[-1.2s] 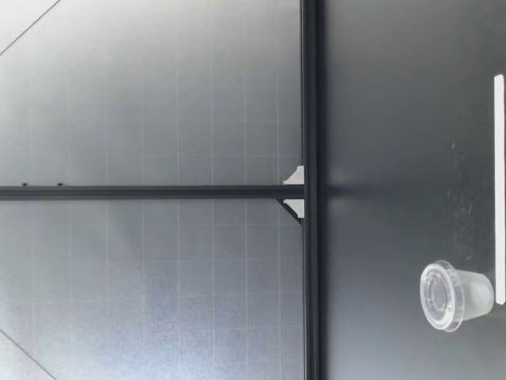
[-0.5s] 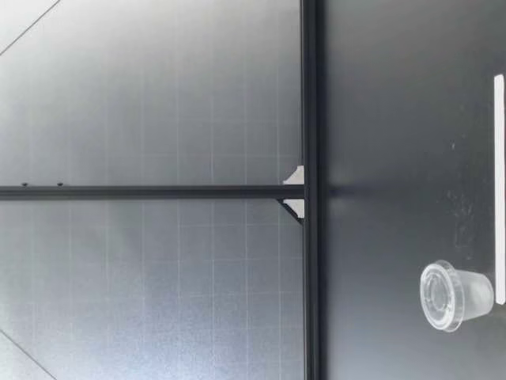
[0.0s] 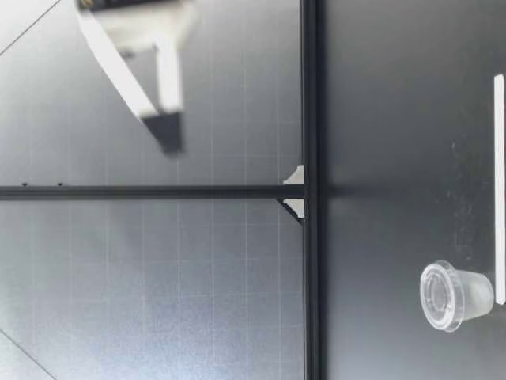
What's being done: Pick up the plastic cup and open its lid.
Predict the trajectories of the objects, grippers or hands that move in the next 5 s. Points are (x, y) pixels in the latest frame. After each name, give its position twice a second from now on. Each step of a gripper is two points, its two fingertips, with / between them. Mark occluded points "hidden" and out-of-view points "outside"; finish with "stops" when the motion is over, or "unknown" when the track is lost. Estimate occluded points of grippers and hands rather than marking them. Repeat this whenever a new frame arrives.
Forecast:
clear plastic cup with lid: (456, 295) (456, 295) (456, 295) (456, 295) (456, 297) (455, 299) (455, 298) (451, 295) (453, 290) (456, 291) (348, 264)
left gripper: (174, 154)/(172, 152) (260, 217)/(256, 217) (333, 255)/(328, 255) (383, 274)/(378, 274) (423, 271)/(418, 271) (426, 269)/(421, 269) (411, 284)/(407, 285) (436, 277)/(431, 277) (459, 268)/(453, 269) (463, 270)/(457, 271) (331, 216)/(315, 219)
right gripper: outside outside (450, 344)/(413, 328) (480, 323)/(437, 314) (487, 307)/(439, 303) (489, 302)/(441, 300) (492, 302)/(443, 300) (492, 302)/(443, 301) (493, 290)/(443, 289) (493, 284)/(448, 285) (375, 250)/(349, 252)

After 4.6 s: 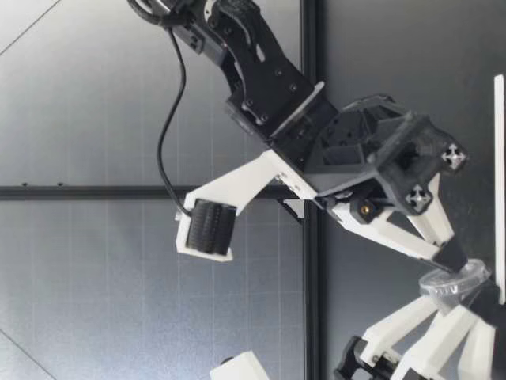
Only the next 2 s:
clear plastic cup with lid: (457, 291) (320, 257) (189, 228) (147, 223) (149, 221)
left gripper: (463, 271)/(457, 272) (299, 202)/(280, 206) (167, 150)/(130, 154) (161, 168)/(110, 168) (156, 185)/(103, 181)
right gripper: (493, 283)/(449, 284) (345, 242)/(323, 244) (202, 206)/(203, 207) (155, 198)/(163, 196) (157, 197)/(165, 194)

